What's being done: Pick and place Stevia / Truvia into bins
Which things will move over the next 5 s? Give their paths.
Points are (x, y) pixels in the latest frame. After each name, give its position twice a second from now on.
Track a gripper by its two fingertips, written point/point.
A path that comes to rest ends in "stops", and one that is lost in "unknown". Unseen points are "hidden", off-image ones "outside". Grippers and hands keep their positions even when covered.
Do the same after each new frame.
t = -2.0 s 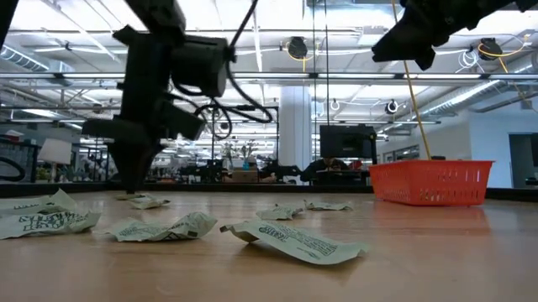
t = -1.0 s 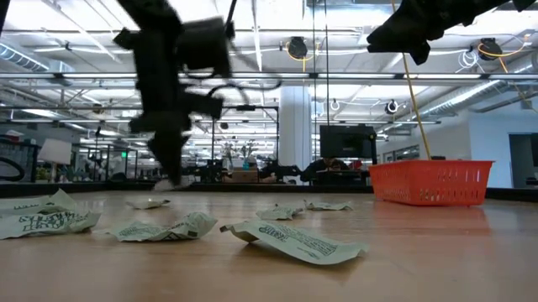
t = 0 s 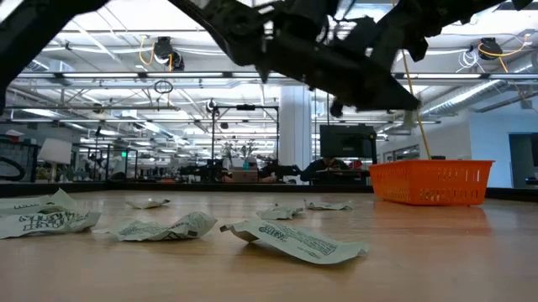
pale green sweetener packet: (328, 206) (328, 206) (328, 206) (328, 206) (328, 206) (328, 206) (327, 206) (325, 206) (337, 183) (359, 144) hidden
robot's left gripper: (414, 103)/(414, 103) (414, 126)/(414, 126) (416, 127)/(418, 126) (409, 122)/(415, 119) (294, 52)/(294, 49) (198, 6)/(196, 1) (185, 8)/(183, 4) stops
robot's right gripper: (369, 36)/(370, 44) (368, 36)/(369, 43) (368, 35)/(369, 43) (368, 35)/(369, 43) (368, 34)/(369, 42) outside/(355, 8) (330, 91)/(323, 101) (327, 187)/(322, 185) (335, 209)/(331, 207) (346, 154)/(346, 154) (410, 142)/(410, 142)

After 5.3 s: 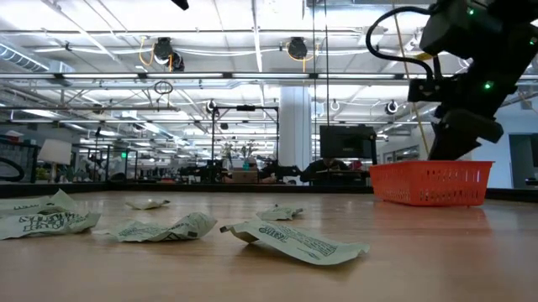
pale green sweetener packet: (279, 213) (279, 213) (279, 213) (279, 213) (286, 209) (296, 213) stops
robot's left gripper: (186, 10)/(184, 6) (199, 29)/(197, 26) (232, 110)/(230, 102) (265, 193)/(266, 186) (279, 215)/(282, 211) (287, 177)/(288, 172) (295, 206)/(296, 203) (299, 205)/(301, 202) (290, 207)/(293, 208) (279, 180)/(276, 176) (288, 200)/(286, 203)
robot's right gripper: (429, 164)/(429, 163) (399, 152)/(400, 150) (372, 128)/(373, 128) (357, 112)/(359, 112) (353, 107)/(354, 107) stops

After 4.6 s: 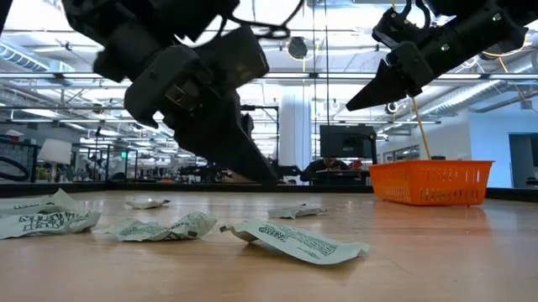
pale green sweetener packet: (296, 211) (293, 211) (290, 206) (287, 200) (287, 195) (289, 191) (290, 186) hidden hidden hidden hidden
robot's left gripper: (278, 180)/(275, 179) (288, 202)/(286, 204) (276, 217)/(276, 218) (281, 201)/(281, 202) (280, 197)/(280, 197) (287, 186)/(287, 187) (287, 184)/(288, 186) (263, 149)/(264, 155) (215, 112)/(216, 113) (179, 145)/(180, 145) (145, 176)/(138, 179)
robot's right gripper: (352, 104)/(353, 105) (351, 103)/(352, 105) (352, 100)/(351, 104) (324, 143)/(326, 155) (296, 174)/(304, 187) (300, 178)/(303, 184) (300, 179)/(300, 179) (311, 115)/(312, 115) (418, 134)/(418, 134) (419, 152)/(421, 152) (370, 99)/(373, 104)

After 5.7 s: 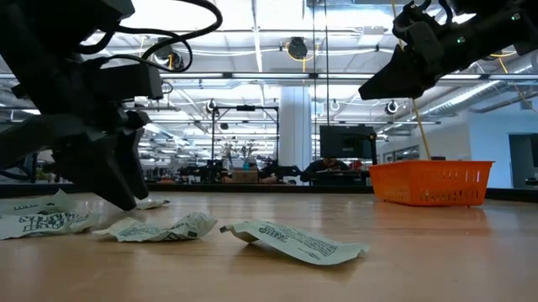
pale green sweetener packet: (148, 203) (164, 184) (214, 131) (251, 97) (266, 88) (271, 89) (320, 101) (394, 126) (414, 163) hidden hidden
robot's left gripper: (144, 204)/(131, 215) (139, 207)/(139, 207) (199, 126)/(199, 126) (243, 79)/(243, 79) (251, 73)/(251, 73) (258, 77)/(257, 75) (237, 124)/(234, 116) (180, 167)/(177, 163) (146, 179)/(143, 175) (68, 190)/(55, 186) (76, 201)/(63, 200)
robot's right gripper: (364, 89)/(366, 93) (351, 85)/(353, 92) (323, 91)/(317, 92) (280, 92)/(274, 96) (272, 98)/(268, 100) (270, 108)/(270, 108) (300, 134)/(300, 134) (407, 128)/(407, 128) (417, 161)/(418, 159) (372, 127)/(374, 126) (354, 101)/(355, 102)

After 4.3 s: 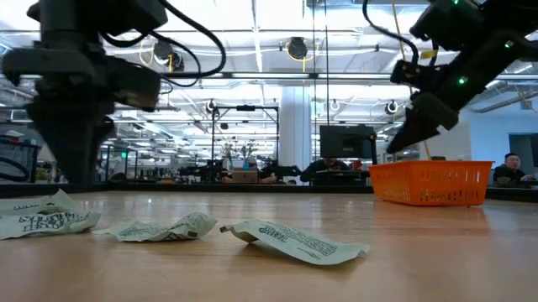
pale green sweetener packet: (37, 205) (37, 205) (41, 204) (155, 151) (243, 101) (257, 87) (257, 89) (262, 102) (306, 115) (380, 130) (404, 155)
robot's left gripper: (88, 189)/(80, 185) (74, 190)/(60, 189) (69, 207)/(58, 208) (178, 160)/(178, 160) (265, 77)/(265, 76) (264, 79)/(265, 79) (267, 76)/(268, 76) (266, 79)/(267, 79) (244, 112)/(248, 113) (220, 138)/(215, 131) (91, 142)/(53, 120)
robot's right gripper: (391, 145)/(393, 144) (356, 106)/(358, 106) (351, 96)/(352, 97) (323, 81)/(327, 87) (299, 96)/(303, 104) (270, 93)/(274, 102) (266, 96)/(269, 101) (267, 101)/(267, 101) (302, 121)/(302, 121) (405, 141)/(405, 141) (414, 160)/(417, 160)

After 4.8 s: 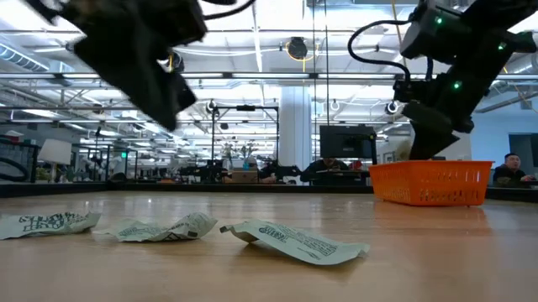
pale green sweetener packet: hidden hidden hidden hidden hidden hidden hidden (158, 143) (267, 112) (289, 104) (288, 105)
robot's left gripper: (178, 127)/(159, 109) outside outside outside outside outside outside (194, 114)/(194, 115) (276, 98)/(276, 99) (288, 92)/(288, 92) (289, 91)/(290, 91)
robot's right gripper: (413, 159)/(414, 158) (401, 155)/(405, 154) (355, 117)/(358, 118) (342, 98)/(345, 100) (337, 89)/(341, 91) (337, 88)/(340, 90) (337, 88)/(340, 90) (320, 72)/(322, 79) (300, 111)/(301, 115) (296, 115)/(297, 120) (295, 111)/(295, 111)

